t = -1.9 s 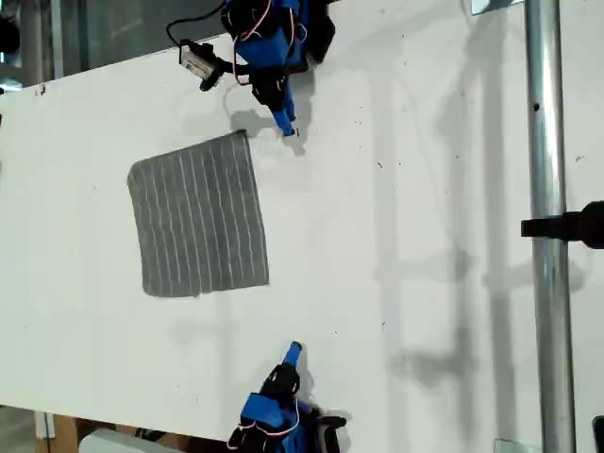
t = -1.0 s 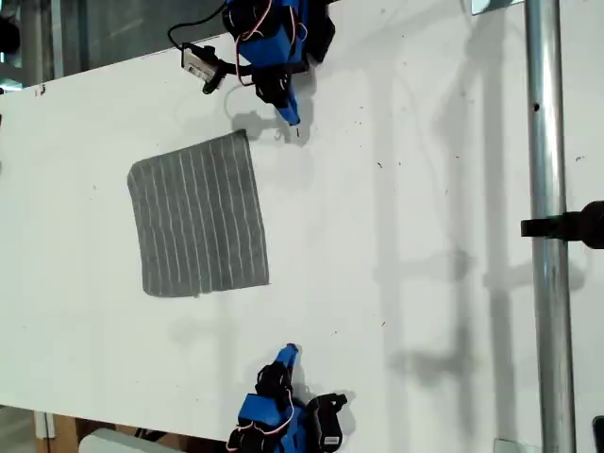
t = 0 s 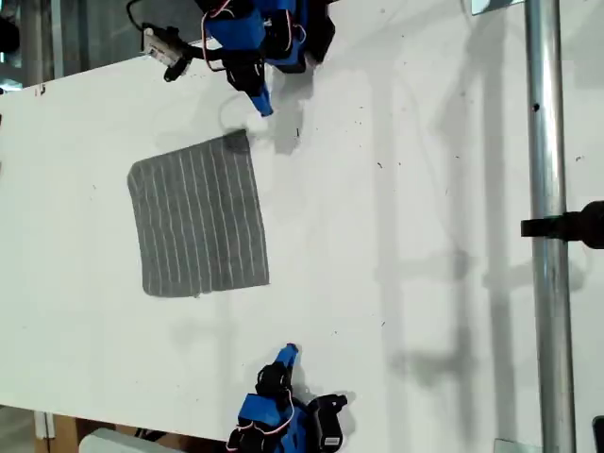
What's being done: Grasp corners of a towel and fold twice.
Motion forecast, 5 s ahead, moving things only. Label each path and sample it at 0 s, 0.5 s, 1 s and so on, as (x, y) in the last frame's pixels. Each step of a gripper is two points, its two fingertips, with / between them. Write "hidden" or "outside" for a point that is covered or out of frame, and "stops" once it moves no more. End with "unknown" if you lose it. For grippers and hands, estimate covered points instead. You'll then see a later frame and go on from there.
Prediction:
robot's left gripper: (293, 348)/(293, 347) (294, 348)/(294, 347) (294, 348)/(294, 347) (294, 348)/(294, 347) (294, 348)/(294, 347) (285, 348)/(285, 347) (255, 331)/(255, 330) (237, 290)/(250, 270) (232, 275)/(249, 249) (247, 270)/(263, 247) (244, 265)/(256, 247)
robot's right gripper: (265, 115)/(265, 115) (209, 127)/(205, 104) (190, 129)/(183, 99) (219, 138)/(210, 111) (230, 142)/(224, 129) (230, 145)/(230, 144) stops

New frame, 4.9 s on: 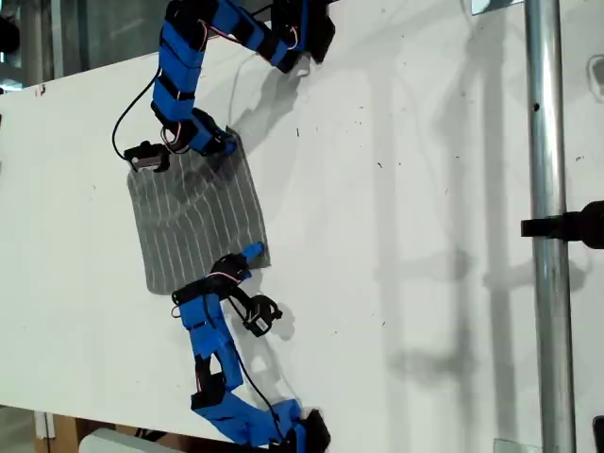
gray striped towel: (198, 214) (197, 215) (202, 217) (231, 217) (231, 220) (224, 225) (217, 229) (221, 228) (226, 227) (232, 226) (232, 226)
robot's left gripper: (244, 265)/(257, 246) (252, 269)/(253, 266) (258, 274)/(259, 273) (279, 282)/(280, 281) (310, 301)/(311, 300) (279, 300)/(280, 299) (218, 304)/(219, 303) (219, 303)/(219, 302) (238, 303)/(239, 302) (241, 322)/(251, 298) (240, 350)/(245, 328)
robot's right gripper: (230, 146)/(230, 146) (231, 146)/(230, 145) (239, 147)/(238, 147) (256, 148)/(256, 148) (298, 151)/(297, 151) (254, 160)/(254, 160) (186, 170)/(186, 169) (197, 170)/(196, 170) (229, 172)/(229, 171) (227, 153)/(221, 132) (218, 114)/(219, 81)

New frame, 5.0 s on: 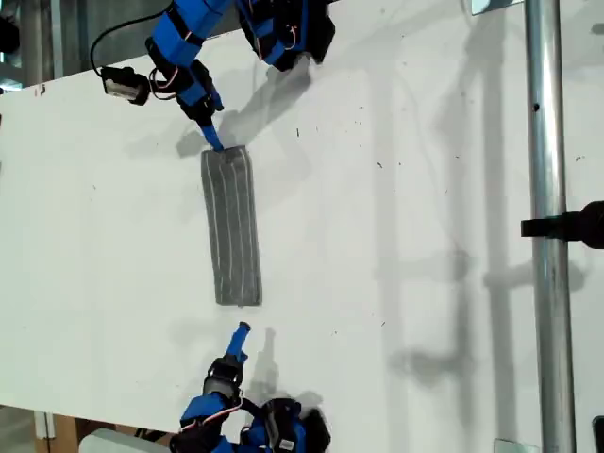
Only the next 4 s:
gray striped towel: (232, 226) (232, 225) (233, 222) (243, 189) (248, 189) (248, 202) stops
robot's left gripper: (240, 350)/(245, 328) (274, 342)/(276, 337) (275, 341)/(277, 337) (275, 342)/(277, 337) (275, 342)/(277, 337) (277, 341)/(279, 336) (285, 336)/(287, 330) (299, 345)/(299, 338) (306, 348)/(312, 346)
robot's right gripper: (218, 114)/(219, 81) (220, 141)/(225, 111) (223, 175)/(226, 160) (231, 119)/(231, 118) (224, 196)/(224, 195) (199, 215)/(202, 200) (222, 131)/(222, 131) (261, 117)/(266, 112) (275, 119)/(279, 110)

